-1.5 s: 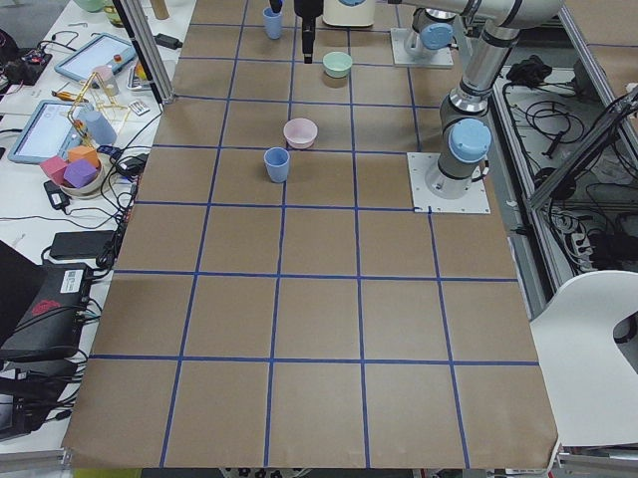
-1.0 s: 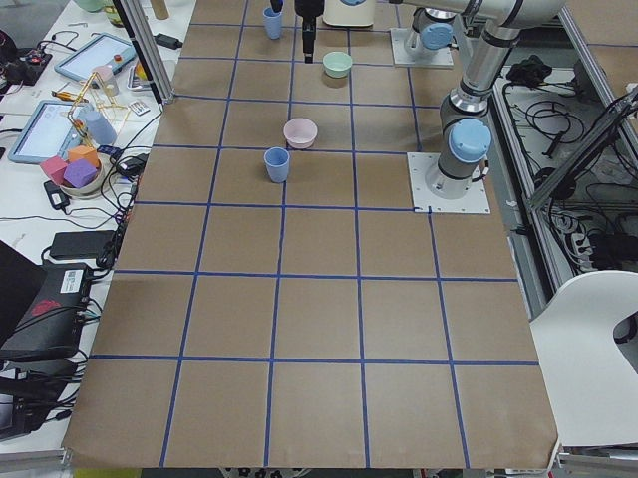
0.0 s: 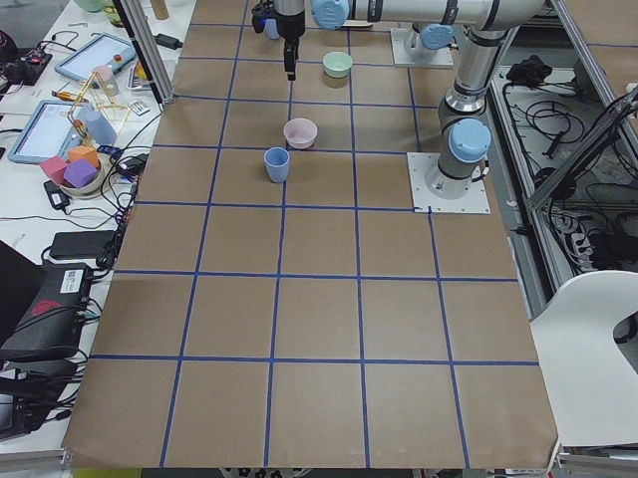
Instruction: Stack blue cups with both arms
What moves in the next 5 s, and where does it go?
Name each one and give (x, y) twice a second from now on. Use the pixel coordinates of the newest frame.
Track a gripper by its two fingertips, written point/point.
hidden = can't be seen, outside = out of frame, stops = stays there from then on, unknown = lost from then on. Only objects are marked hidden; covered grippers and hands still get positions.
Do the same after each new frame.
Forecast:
blue cup: (277, 165) (277, 165) (277, 165) (275, 166) (270, 153) (265, 121) (272, 111) (279, 100) (286, 90) stops
robot's left gripper: (291, 83)/(294, 64) (273, 133)/(278, 113) (274, 156)/(279, 137) (275, 159)/(279, 148) (271, 149)/(271, 149) (267, 106)/(267, 105) (280, 78)/(280, 77) (278, 78)/(278, 78) (286, 80)/(286, 79) stops
robot's right gripper: outside outside outside outside outside (266, 8)/outside (273, 17)/(272, 7) (277, 20)/(277, 14) (278, 18)/(278, 17) stops

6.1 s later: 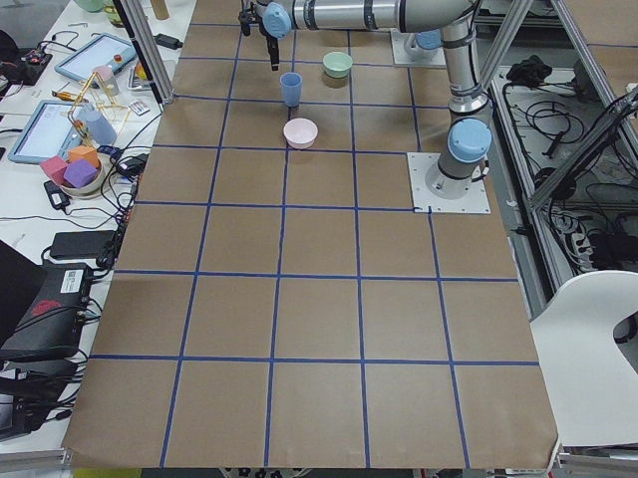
blue cup: hidden (279, 28) (284, 42) (287, 51) (288, 58) (289, 65) (290, 73) (290, 80) stops
robot's left gripper: (279, 74)/(277, 59) (272, 55)/(271, 36) (290, 63)/(290, 45) (289, 75)/(291, 55) stops
robot's right gripper: (279, 16)/(279, 16) (282, 21)/(282, 21) (289, 37)/(289, 36) (292, 47)/(293, 47) (293, 52)/(294, 52) (296, 57)/(296, 56) (294, 59)/(294, 58) (288, 59)/(292, 50) (281, 30)/(285, 17) (291, 3)/outside outside

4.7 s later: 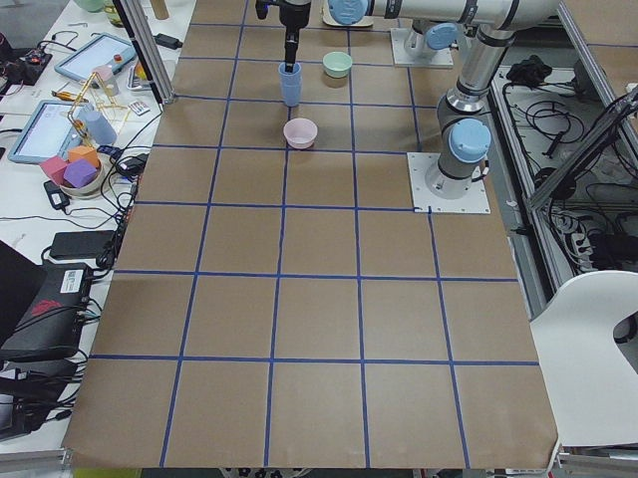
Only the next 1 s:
robot's right gripper: outside (309, 2)/outside outside

